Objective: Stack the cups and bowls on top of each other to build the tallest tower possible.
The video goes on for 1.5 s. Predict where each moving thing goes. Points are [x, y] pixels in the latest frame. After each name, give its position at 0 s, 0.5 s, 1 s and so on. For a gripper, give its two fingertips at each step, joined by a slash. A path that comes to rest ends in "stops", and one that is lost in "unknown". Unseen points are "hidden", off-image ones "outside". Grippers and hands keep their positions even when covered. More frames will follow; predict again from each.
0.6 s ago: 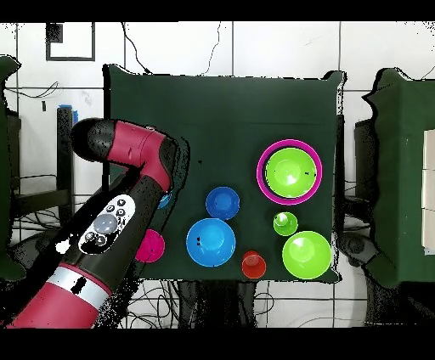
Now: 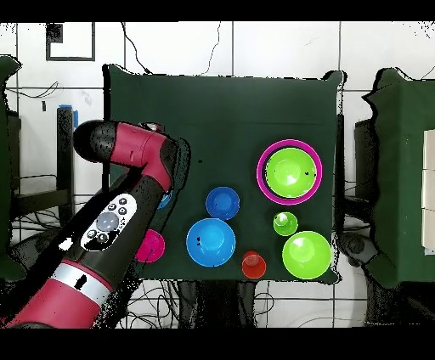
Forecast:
robot gripper: [139, 143]/[136, 160] [146, 148]/[142, 163] [150, 151]/[147, 166] [152, 152]/[149, 166]

